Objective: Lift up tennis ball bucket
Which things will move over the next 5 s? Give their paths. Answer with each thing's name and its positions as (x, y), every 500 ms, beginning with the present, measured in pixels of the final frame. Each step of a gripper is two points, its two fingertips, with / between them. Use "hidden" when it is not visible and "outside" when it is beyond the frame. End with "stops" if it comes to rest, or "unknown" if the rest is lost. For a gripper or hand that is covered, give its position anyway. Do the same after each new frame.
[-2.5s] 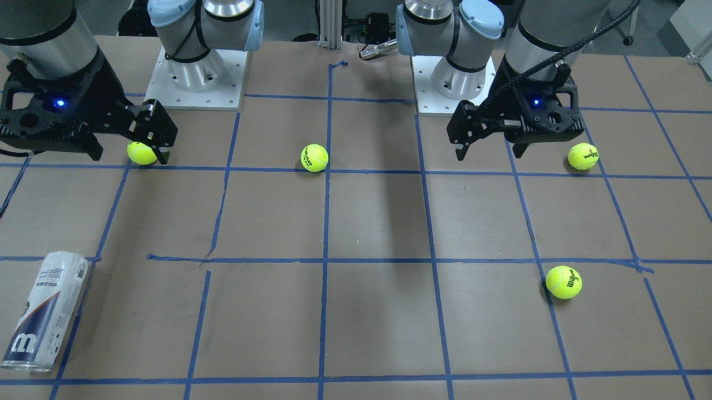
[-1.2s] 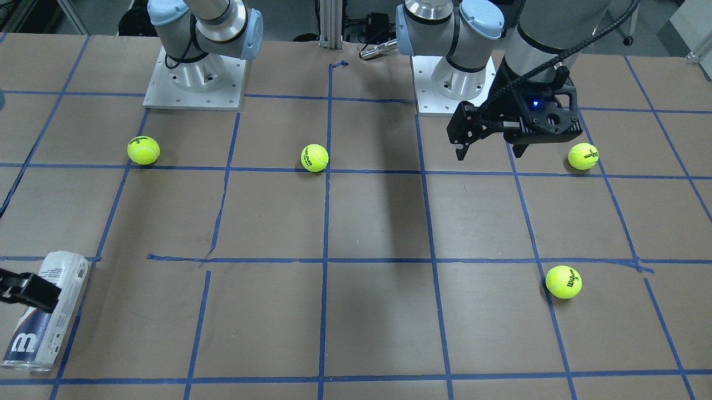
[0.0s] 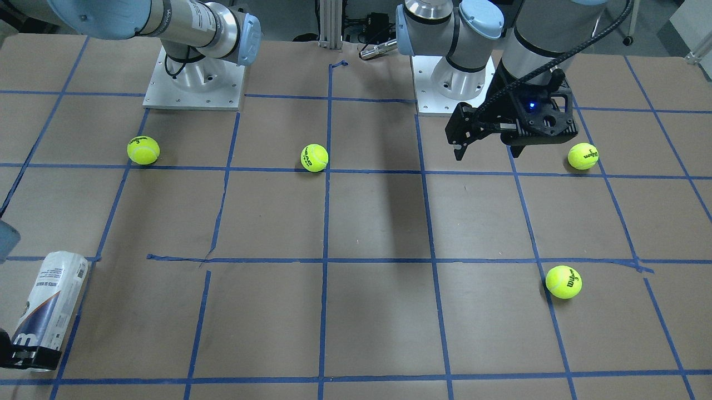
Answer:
white tennis ball can: (46, 311) (46, 310) (46, 309) (122, 297) (221, 281) (298, 269) (316, 266) (334, 263) (339, 267) (340, 274) (341, 280)
robot's left gripper: (511, 154)/(459, 158) (511, 155)/(460, 158) (512, 155)/(461, 158) (517, 154)/(465, 157) (542, 153)/(492, 161) (581, 152)/(528, 157) (609, 145)/(557, 152) (611, 143)/(559, 151) (609, 151)/(558, 159) (606, 163)/(557, 171) (568, 195)/(525, 202)
robot's right gripper: (55, 365)/(4, 363) (59, 364)/(10, 362) (51, 368)/(7, 367) (134, 334)/(84, 345) (282, 286)/(248, 316) (364, 260)/(359, 294) (378, 250)/(382, 280) (386, 244)/(389, 273) (389, 240)/(389, 274) (364, 241)/(355, 281) (283, 202)/(249, 244)

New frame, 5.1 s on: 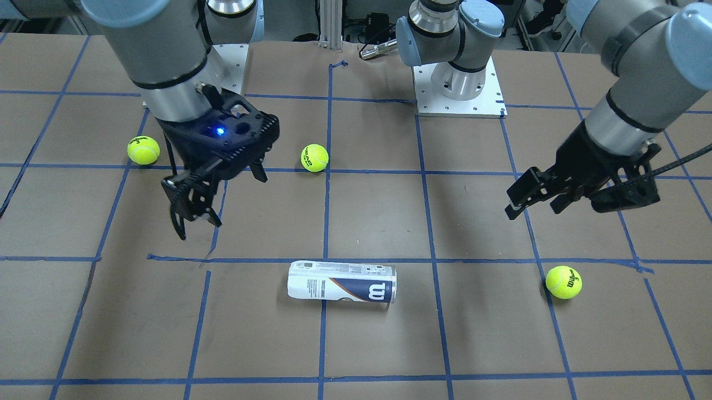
white tennis ball can: (342, 282) (342, 286) (342, 289) (342, 289) (342, 289) (341, 289) (341, 288) (352, 292) (386, 307) (407, 318) (407, 320)
robot's left gripper: (551, 210)/(510, 215) (482, 257)/(448, 258) (455, 298)/(423, 300) (428, 310)/(396, 314) (404, 303)/(372, 308) (399, 303)/(368, 309) (383, 305)/(368, 309) (387, 316)/(382, 319) (421, 331)/(418, 332) (409, 320)/(406, 321) (398, 325)/(395, 325)
robot's right gripper: (263, 183)/(222, 223) (218, 148)/(157, 170) (171, 142)/(107, 150) (170, 119)/(110, 122) (175, 118)/(115, 115) (192, 128)/(132, 122) (189, 131)/(128, 127) (176, 135)/(116, 129) (171, 129)/(110, 122) stops

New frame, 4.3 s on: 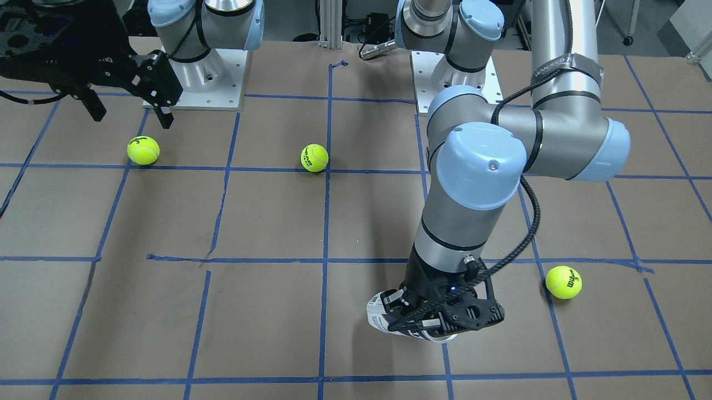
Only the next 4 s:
white tennis ball can: (407, 317) (407, 319) (412, 320) (425, 319) stops
robot's left gripper: (417, 326)/(414, 327) (401, 320)/(398, 320) (397, 326)/(392, 327) (413, 306)/(367, 307) (467, 254)/(406, 259) (553, 217)/(495, 224) (586, 182)/(528, 189) (578, 171)/(522, 178) (561, 170)/(507, 176)

